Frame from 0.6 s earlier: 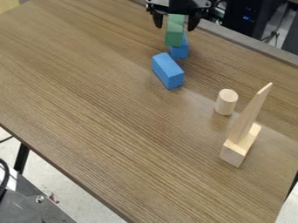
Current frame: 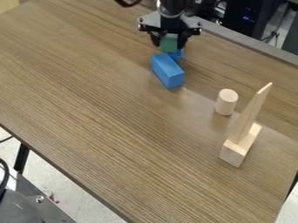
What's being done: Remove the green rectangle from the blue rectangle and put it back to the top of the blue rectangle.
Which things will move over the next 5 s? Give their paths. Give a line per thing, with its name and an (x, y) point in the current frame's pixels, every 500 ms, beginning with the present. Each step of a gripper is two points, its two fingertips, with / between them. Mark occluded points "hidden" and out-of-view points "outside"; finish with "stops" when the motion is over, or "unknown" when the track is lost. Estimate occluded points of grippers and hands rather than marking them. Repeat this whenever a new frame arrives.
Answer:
green rectangular block: (170, 37) (179, 29) (188, 21) (186, 25) (183, 28) (181, 29) (178, 30) (177, 31) stops
black robot gripper: (157, 46)/(180, 48) (166, 40)/(190, 40) (175, 33)/(200, 31) (173, 35)/(197, 36) (170, 37)/(194, 41) (168, 38)/(191, 42) (165, 39)/(187, 43) (163, 40)/(186, 44) (163, 41)/(186, 45) (163, 42)/(190, 46) (163, 43)/(194, 47)

